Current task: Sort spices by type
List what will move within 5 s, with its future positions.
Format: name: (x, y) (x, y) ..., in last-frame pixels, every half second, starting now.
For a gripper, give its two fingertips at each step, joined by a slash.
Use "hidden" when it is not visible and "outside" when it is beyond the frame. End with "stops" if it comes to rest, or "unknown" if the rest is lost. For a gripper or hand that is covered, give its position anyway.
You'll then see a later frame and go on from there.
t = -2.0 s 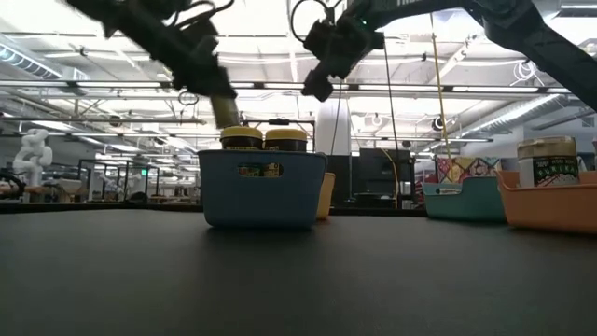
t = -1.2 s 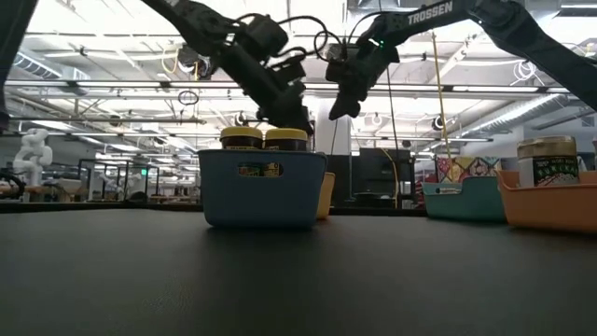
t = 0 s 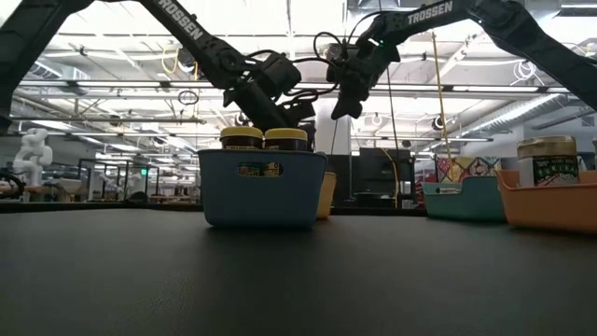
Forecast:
spice bottle with dark cap: (295, 152) (295, 154) (297, 164) (296, 165) (295, 163) hidden hidden hidden hidden hidden (302, 157)
left gripper: (300, 153)/(293, 155) (300, 155)/(292, 157) (297, 165)/(290, 167) (296, 166)/(288, 167) (294, 164)/(287, 166) (295, 165)/(287, 167) (296, 168)/(288, 170) (296, 170)/(289, 172) (297, 172)/(290, 174) (298, 173)/(291, 175) (299, 162)/(292, 164)
right gripper: (331, 118)/(335, 119) (331, 118)/(335, 119) (329, 117)/(333, 118) (328, 116)/(332, 117) (327, 116)/(331, 117) (327, 116)/(331, 117) (327, 116)/(331, 117) (327, 116)/(331, 117) (329, 116)/(332, 117) (330, 116)/(334, 117) (336, 105)/(340, 106)

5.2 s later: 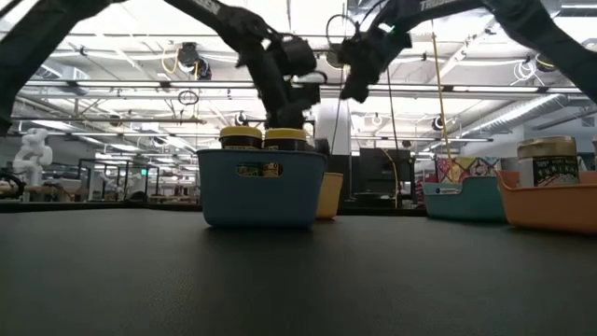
spice bottle with dark cap: (302, 157) (278, 64) (257, 54) (263, 53) (264, 55) (264, 55) (264, 55) (264, 54) (264, 54) (264, 56) (289, 77)
left gripper: (299, 154)/(292, 157) (280, 65)/(272, 71) (262, 54)/(257, 62) (271, 52)/(264, 60) (271, 54)/(265, 62) (272, 55)/(265, 62) (272, 55)/(266, 62) (273, 53)/(266, 61) (273, 53)/(266, 61) (272, 55)/(263, 65) (246, 80)/(240, 89)
right gripper: (340, 97)/(343, 98) (342, 57)/(346, 60) (312, 33)/(316, 36) (293, 32)/(298, 35) (285, 26)/(294, 32) (279, 30)/(286, 36) (272, 33)/(278, 41) (261, 44)/(269, 51) (263, 45)/(268, 51) (264, 47)/(268, 52) (289, 67)/(294, 69)

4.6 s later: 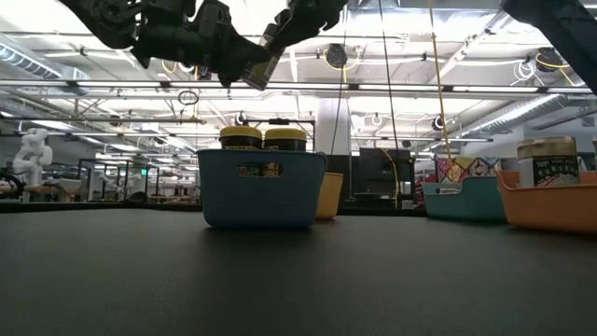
spice bottle with dark cap: (264, 57) (296, 82) (287, 119) (288, 147) hidden hidden hidden hidden hidden hidden hidden
left gripper: (271, 55)/(262, 66) (240, 86)/(235, 95) (228, 107)/(218, 116) (228, 109)/(219, 119) (228, 109)/(219, 119) (228, 109)/(219, 119) (228, 109)/(219, 119) (220, 99)/(214, 109) (202, 72)/(198, 87) (196, 57)/(194, 73) (181, 42)/(186, 63)
right gripper: (264, 48)/(269, 52) (296, 72)/(300, 74) (287, 108)/(292, 110) (294, 140)/(298, 142) (305, 158)/(308, 159) (307, 164)/(311, 165) (305, 157)/(312, 158) (316, 129)/(321, 129) (346, 109)/(351, 110) (373, 79)/(377, 92) (413, 70)/(410, 85)

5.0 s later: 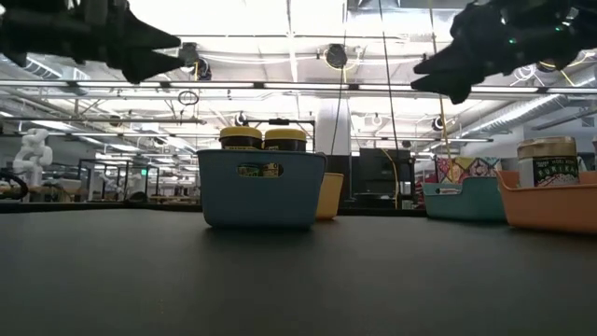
left gripper: (181, 42)/(186, 63) (183, 43)/(187, 63) (179, 65)/(186, 90) (169, 68)/(175, 91) (161, 66)/(168, 90) (170, 85)/(165, 105) stops
right gripper: (413, 70)/(410, 85) (430, 98)/(432, 101) (440, 108)/(442, 111) (451, 107)/(452, 109) (455, 103)/(456, 105) (451, 106)/(452, 109) (450, 112)/(451, 115) stops

